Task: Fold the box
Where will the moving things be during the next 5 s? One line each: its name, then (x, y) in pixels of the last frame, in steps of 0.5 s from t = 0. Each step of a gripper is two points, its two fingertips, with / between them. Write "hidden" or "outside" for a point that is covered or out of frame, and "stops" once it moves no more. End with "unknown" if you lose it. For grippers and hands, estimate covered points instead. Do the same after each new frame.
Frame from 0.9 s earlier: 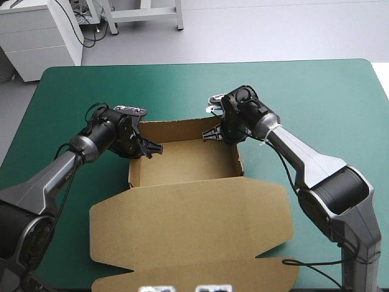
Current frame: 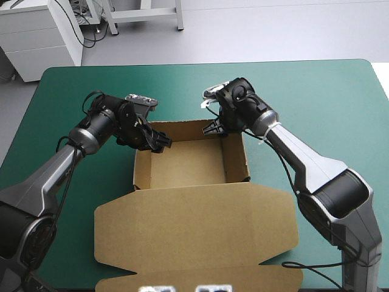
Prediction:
open brown cardboard box: (196, 213) (196, 213) (196, 213) (196, 213) (213, 209) (272, 189) (307, 182) (322, 185) stops
left gripper: (137, 145)/(157, 152) (115, 115)/(135, 125) (94, 124)/(113, 138) (83, 200)/(102, 216) (79, 234)/(97, 252) (78, 238)/(96, 257) (76, 238)/(94, 256) (73, 237)/(92, 256) (66, 238)/(88, 255) (60, 243)/(87, 259) (58, 243)/(86, 260)
right gripper: (220, 136)/(235, 131) (222, 128)/(238, 123) (228, 131)/(244, 125) (233, 152)/(247, 147) (244, 149)/(251, 147) (318, 131)/(323, 131) (365, 127)/(368, 128) (385, 134)/(386, 136) (388, 131)/(388, 136) (369, 198)/(379, 202) (339, 274)/(363, 277)

